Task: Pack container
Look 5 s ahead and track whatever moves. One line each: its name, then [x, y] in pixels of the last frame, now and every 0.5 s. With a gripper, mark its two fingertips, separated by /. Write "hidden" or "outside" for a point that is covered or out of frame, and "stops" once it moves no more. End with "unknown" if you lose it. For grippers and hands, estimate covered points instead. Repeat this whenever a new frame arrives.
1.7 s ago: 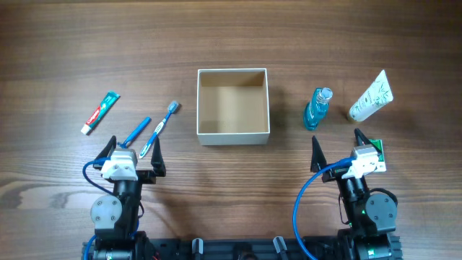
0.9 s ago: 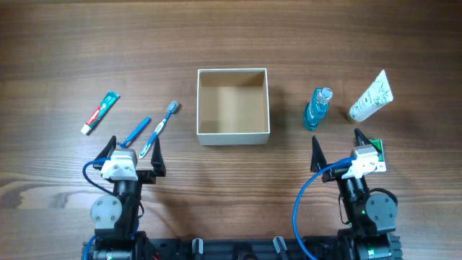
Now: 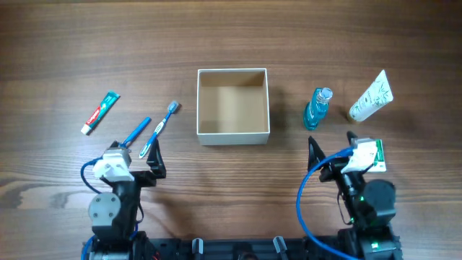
blue mouthwash bottle: [317, 108] [317, 108] [317, 108] [317, 108] [316, 109] [315, 109] [279, 97] [236, 86] [219, 91] stops
robot's left gripper: [117, 143]/[155, 141] [97, 133]/[139, 123] [108, 131]/[147, 121] stops
robot's right gripper: [312, 138]/[347, 132] [318, 109]/[359, 105] [308, 93]/[338, 91] [312, 95]/[331, 95] [318, 94]/[328, 94] [319, 96]/[329, 96] [287, 63]/[299, 60] [230, 69]/[241, 67] [216, 70]/[227, 69] stops

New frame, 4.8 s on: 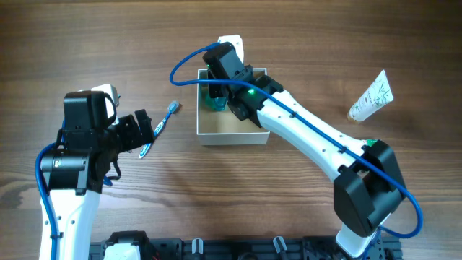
white lotion tube: [372, 98] [372, 98] [372, 98] [372, 98] [372, 98] [372, 98] [372, 98] [371, 99] [370, 99] [366, 94] [361, 84]
robot's right gripper: [216, 73]/[227, 72] [211, 76]/[231, 72] [203, 97]/[232, 86] [311, 60]/[357, 62] [371, 76]/[413, 83] [367, 87]/[402, 91] [373, 90]/[389, 92] [378, 89]/[386, 90] [380, 90]/[386, 90] [381, 91]/[382, 91] [372, 75]/[373, 75]

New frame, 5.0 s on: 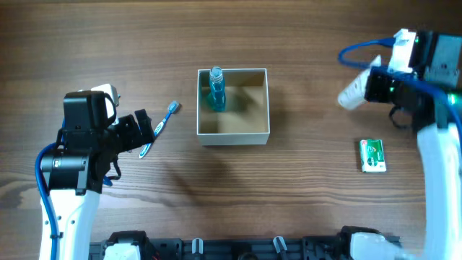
white lotion tube: [361, 84] [299, 85] [249, 85] [245, 82] [243, 87] stops
robot's right gripper: [372, 75]/[373, 75] [304, 61]/[304, 61] [253, 63]/[253, 63] [247, 56]/[247, 56] [247, 62]/[247, 62] [249, 68]/[249, 68] [246, 66]/[247, 66] [250, 73]/[250, 73] [246, 87]/[255, 86] [249, 81]/[277, 77] [376, 88]/[414, 116]

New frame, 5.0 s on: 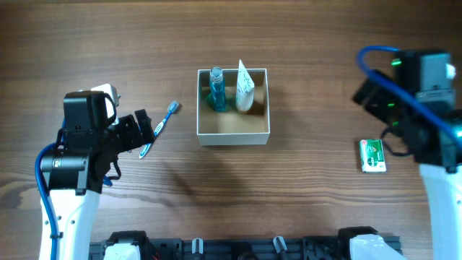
green and white soap box: [373, 156] [373, 156] [373, 156] [373, 156] [372, 156] [370, 157] [368, 158] [366, 159] [365, 158] [372, 137] [379, 116]
robot's right gripper: [371, 87]/[410, 113] [369, 118]/[399, 142] [360, 135]/[395, 147] [360, 134]/[395, 142] [355, 146]/[388, 153] [350, 142]/[379, 149] [348, 145]/[376, 153] [352, 149]/[373, 155] [353, 149]/[371, 154] [355, 144]/[372, 151] [370, 94]/[391, 100]

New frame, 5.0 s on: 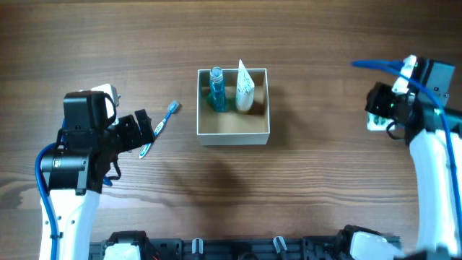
blue mouthwash bottle: [217, 90] [217, 90] [217, 90] [217, 90] [217, 90] [217, 90] [217, 90] [216, 90] [213, 91] [209, 91] [207, 92]
white lotion tube: [245, 88] [245, 88] [245, 88] [245, 88] [245, 88] [245, 88] [244, 88] [234, 79] [228, 77] [223, 76] [220, 75]
green and white soap box: [380, 115] [331, 100] [283, 108] [264, 114] [258, 117] [257, 118] [255, 117] [249, 122] stops
robot's right gripper: [369, 91]/[390, 97] [302, 76]/[324, 78] [271, 84]/[289, 95] [263, 92]/[279, 106] [257, 96]/[272, 111] [257, 96]/[272, 111] [256, 95]/[272, 112] [255, 94]/[273, 113] [259, 89]/[284, 107] [263, 82]/[297, 97] [370, 83]/[401, 114]

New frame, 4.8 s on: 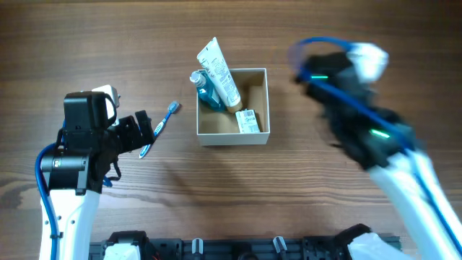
white lotion tube: [220, 75] [220, 75] [220, 75] [220, 75] [220, 75] [220, 75] [221, 76] [221, 76] [224, 76] [228, 77] [235, 81]
robot's right gripper: [321, 60]/[356, 84] [358, 105]/[389, 131] [326, 103]/[344, 111] [249, 59]/[290, 59] [190, 51]/[229, 50] [191, 43]/[226, 46] [193, 50]/[227, 54] [197, 55]/[231, 60] [207, 55]/[230, 59] [216, 58]/[226, 60] [236, 61]/[237, 61]

